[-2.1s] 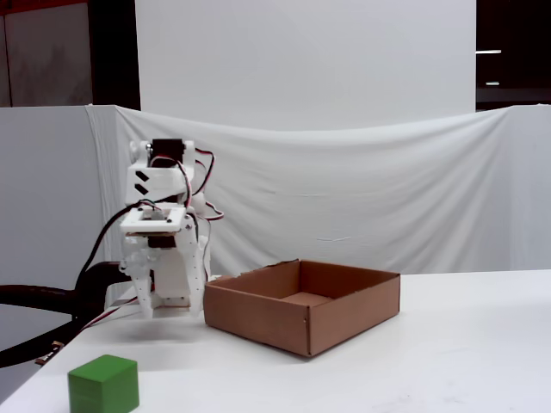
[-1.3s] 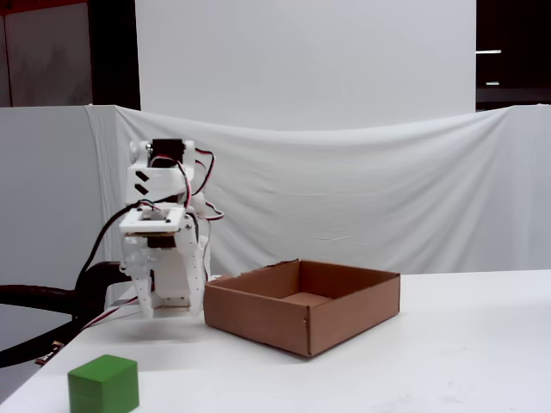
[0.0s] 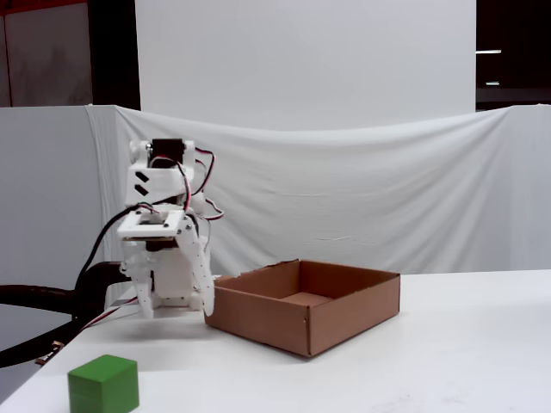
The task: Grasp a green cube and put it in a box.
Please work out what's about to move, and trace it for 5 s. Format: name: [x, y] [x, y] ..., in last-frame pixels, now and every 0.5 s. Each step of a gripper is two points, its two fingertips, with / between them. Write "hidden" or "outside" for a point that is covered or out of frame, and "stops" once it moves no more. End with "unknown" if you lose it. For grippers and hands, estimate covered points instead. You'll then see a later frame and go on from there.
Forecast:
green cube: [103, 388] [103, 388] [103, 388] [103, 388] [103, 388] [103, 388] [101, 388] [94, 388] [112, 350] [175, 272] [239, 248]
gripper: [167, 322]/[189, 321] [121, 282]/[148, 281] [87, 311]/[112, 310] [99, 373]/[121, 383] [87, 406]/outside outside outside outside [96, 395]/[99, 399] [159, 293]/[167, 293] [256, 247]/[266, 246]

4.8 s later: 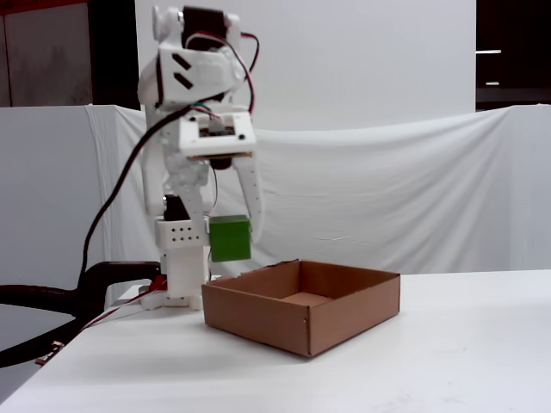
green cube: [230, 238] [254, 261] [278, 284] [301, 307] stops
gripper: [224, 254]/[234, 254] [281, 266]/[290, 265] [293, 306]/[303, 305] [291, 301]/[317, 298] [268, 267]/[293, 263] [170, 275]/[190, 271] [163, 322]/[179, 321] [161, 321]/[173, 320] stops

